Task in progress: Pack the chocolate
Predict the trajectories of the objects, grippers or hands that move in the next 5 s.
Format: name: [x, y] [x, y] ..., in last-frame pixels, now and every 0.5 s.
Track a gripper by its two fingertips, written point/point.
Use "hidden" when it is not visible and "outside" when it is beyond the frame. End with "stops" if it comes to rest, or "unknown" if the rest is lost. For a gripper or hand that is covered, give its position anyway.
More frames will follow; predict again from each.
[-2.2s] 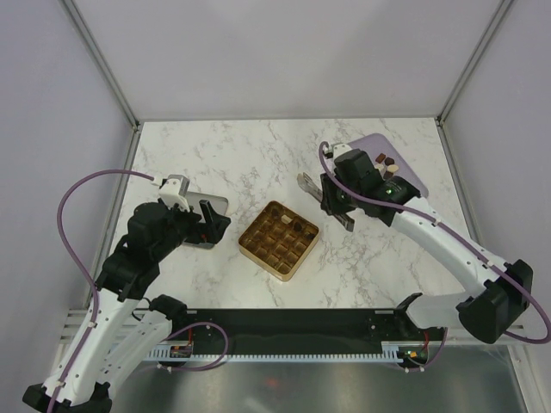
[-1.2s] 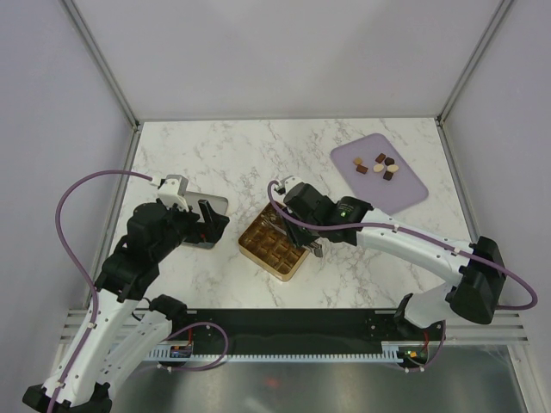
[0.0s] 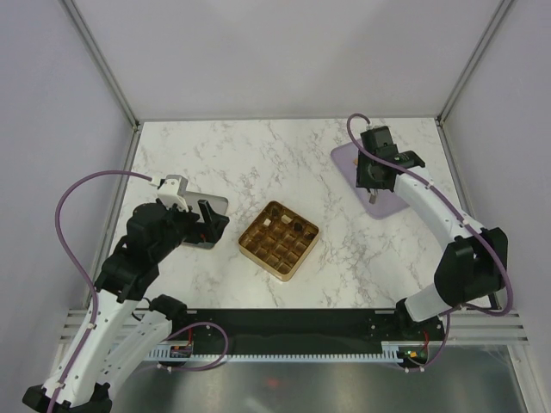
metal tongs: [370, 176] [368, 180] [363, 186] [362, 187] [359, 187] [317, 220] [312, 245] [309, 245] [308, 231] [337, 200] [375, 184]
brown rectangular chocolate: hidden hidden hidden hidden [350, 160] [291, 193] [284, 221] [282, 225] stops
robot's right gripper: [362, 183]/[376, 184] [359, 187]/[374, 188] [357, 189]/[371, 190] [359, 190]/[370, 191] [357, 188]/[368, 187] [315, 222]/[324, 218] [307, 251]/[315, 245] [304, 251]/[314, 245] [300, 242]/[312, 235] [336, 193]/[348, 191] [372, 187]/[385, 188]

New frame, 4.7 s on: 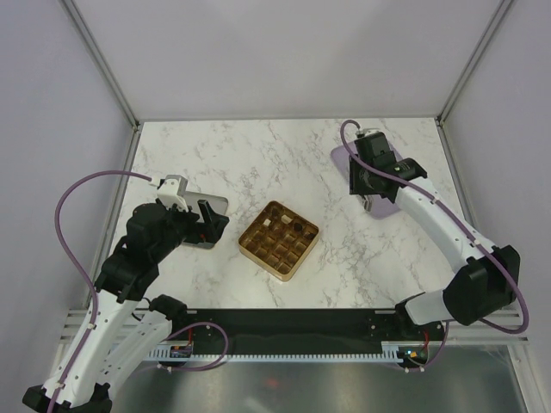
metal tongs: [363, 182] [386, 185] [388, 187] [388, 193] [384, 190] [348, 211] [328, 238] [323, 252] [321, 250] [323, 217] [363, 179]
dark square chocolate: hidden hidden hidden hidden [380, 165] [331, 184] [300, 211] [292, 230] [289, 237] stops
robot's right gripper: [355, 188]/[367, 187] [379, 193]/[393, 195] [381, 193]/[395, 196] [382, 195]/[394, 198] [380, 195]/[389, 197] [344, 198]/[353, 198] [325, 248]/[332, 245] [319, 258]/[327, 254] [316, 256]/[327, 251] [318, 220]/[329, 217] [357, 182]/[370, 183]

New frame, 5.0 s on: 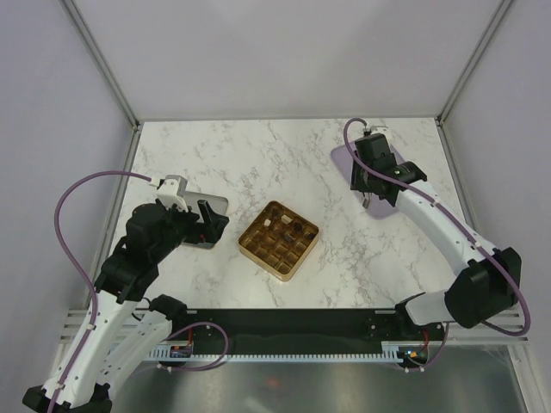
metal tongs: [363, 179] [356, 176] [356, 174] [356, 172] [356, 171] [358, 169] [360, 168] [361, 170] [360, 175] [360, 180] [343, 190]
robot's right gripper: [357, 182]/[370, 183] [351, 184]/[363, 186] [349, 180]/[360, 182] [351, 175]/[362, 177] [349, 174]/[359, 176] [353, 170]/[365, 172] [354, 169]/[367, 170] [353, 170]/[366, 171] [355, 175]/[365, 175] [358, 180]/[367, 181] [345, 191]/[354, 191]

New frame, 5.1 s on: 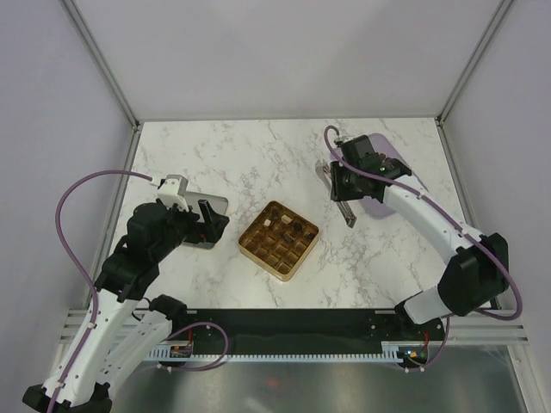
metal tongs: [337, 194] [326, 242] [331, 256] [332, 260] [341, 232] [358, 186] [376, 173] [381, 171] [381, 174] [380, 178] [377, 181]
caramel square chocolate: [324, 167] [298, 213] [302, 232] [304, 240] [300, 246] stops
robot's right gripper: [333, 197]/[342, 196] [323, 247]/[331, 244] [327, 259]/[336, 255] [326, 263]/[337, 258] [322, 244]/[333, 239] [349, 192]/[361, 192] [374, 178]/[388, 180] [374, 176]/[387, 179] [373, 179]/[387, 182] [372, 181]/[383, 184] [372, 185]/[381, 187]

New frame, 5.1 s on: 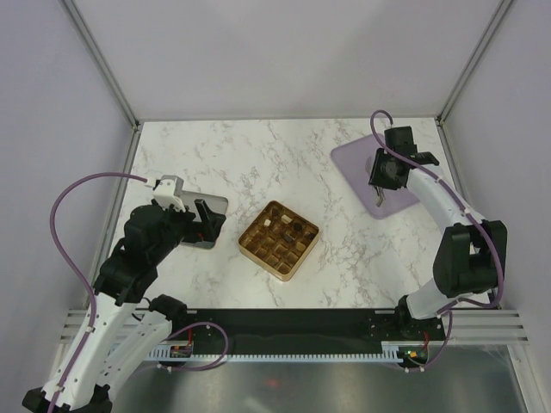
metal tongs: [375, 182] [339, 193] [299, 236] [287, 242] [282, 240] [293, 226] [367, 176] [389, 176] [391, 181] [390, 185] [381, 185]
white oval chocolate: [371, 163] [324, 169] [271, 214] [262, 224] [258, 232] stops
white oval chocolate: hidden hidden [393, 168] [393, 168] [393, 168] [393, 168] hidden hidden hidden hidden [376, 168]
robot's right gripper: [372, 183]/[380, 185] [336, 196]/[345, 195] [294, 242]/[302, 239] [285, 246]/[293, 242] [279, 246]/[290, 240] [279, 234]/[291, 228] [356, 177]/[369, 179] [382, 182]/[397, 186] [383, 184]/[397, 188] [383, 185]/[394, 189] [383, 186]/[392, 188]

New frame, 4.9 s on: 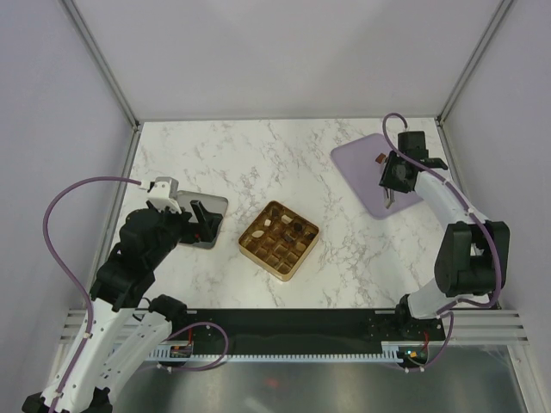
metal tongs: [387, 183] [334, 200] [303, 234] [295, 250] [295, 245] [307, 208] [370, 175] [388, 170] [383, 176] [381, 172] [375, 176]
white oval chocolate: [385, 166] [317, 178] [276, 214] [266, 236] [268, 241] stops
robot's right gripper: [383, 185]/[392, 187] [333, 197]/[341, 196] [298, 241]/[305, 237] [295, 256]/[304, 250] [293, 252]/[304, 245] [300, 215]/[312, 209] [367, 175]/[380, 176] [379, 177]/[392, 180] [375, 178]/[387, 181] [374, 173]/[383, 175] [366, 180]/[373, 182]

